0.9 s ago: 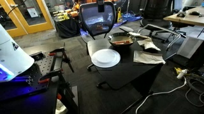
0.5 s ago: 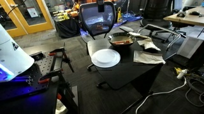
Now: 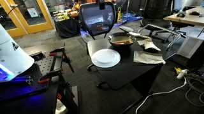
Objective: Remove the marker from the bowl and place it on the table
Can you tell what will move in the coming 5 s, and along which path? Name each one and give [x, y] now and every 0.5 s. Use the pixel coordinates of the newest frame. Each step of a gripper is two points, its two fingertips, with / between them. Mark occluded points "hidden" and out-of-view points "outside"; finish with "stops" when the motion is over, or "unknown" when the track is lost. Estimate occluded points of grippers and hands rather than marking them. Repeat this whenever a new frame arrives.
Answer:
red-orange marker: [121, 42] [121, 42] [121, 42] [121, 42] [121, 42] [121, 42] [122, 43] [122, 43] [122, 42] [124, 35] [127, 26]
gripper: [103, 9]/[99, 3] [111, 12]/[107, 8] [117, 23]/[114, 20] [117, 32]/[114, 28] [120, 36]/[117, 32] [123, 40]/[119, 36] [124, 43]/[120, 38] [123, 44]/[121, 42] [122, 44]/[122, 43] [125, 36]/[124, 35] [128, 27]/[127, 26]

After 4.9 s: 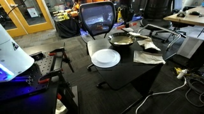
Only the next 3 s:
red-orange marker: [127, 26] [132, 30] [131, 44] [129, 55] [129, 62] [130, 66] [131, 67]
gripper: [127, 28]/[126, 27] [134, 31]/[132, 30] [133, 47]/[131, 46] [130, 58]/[129, 57] [131, 64]/[129, 62] [132, 68]/[130, 66] [133, 68]/[131, 65]

